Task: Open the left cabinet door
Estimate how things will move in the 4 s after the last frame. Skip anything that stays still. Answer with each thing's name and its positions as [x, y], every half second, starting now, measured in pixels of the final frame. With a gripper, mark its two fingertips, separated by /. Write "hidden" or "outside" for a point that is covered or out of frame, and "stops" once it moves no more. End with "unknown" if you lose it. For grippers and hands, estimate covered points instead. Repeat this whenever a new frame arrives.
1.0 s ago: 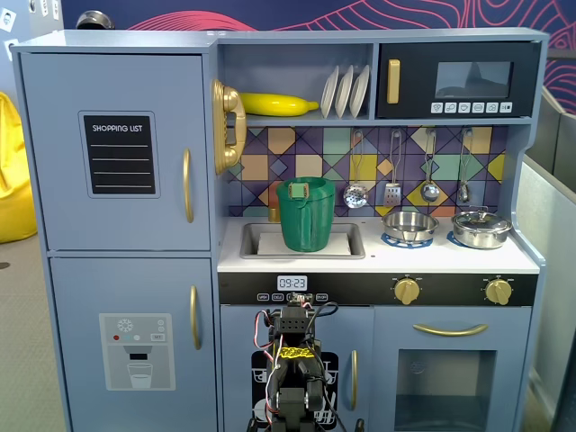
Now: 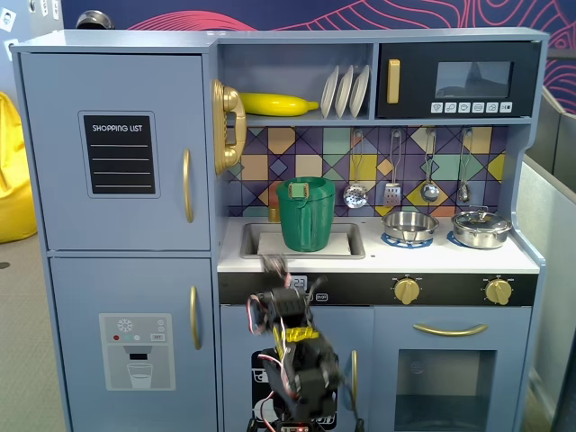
blue cabinet door with shopping list: [120, 153] [120, 153] [120, 153] [115, 158] [114, 159] [102, 163] [72, 173] stops
gripper: [275, 334]/[274, 334] [196, 209]/[184, 213] [181, 184]/[169, 188] [177, 205]/[166, 210] [227, 201]/[225, 201] [183, 206]/[183, 206] [214, 251]/[214, 251] [298, 363]/[298, 363] [306, 386]/[305, 386]

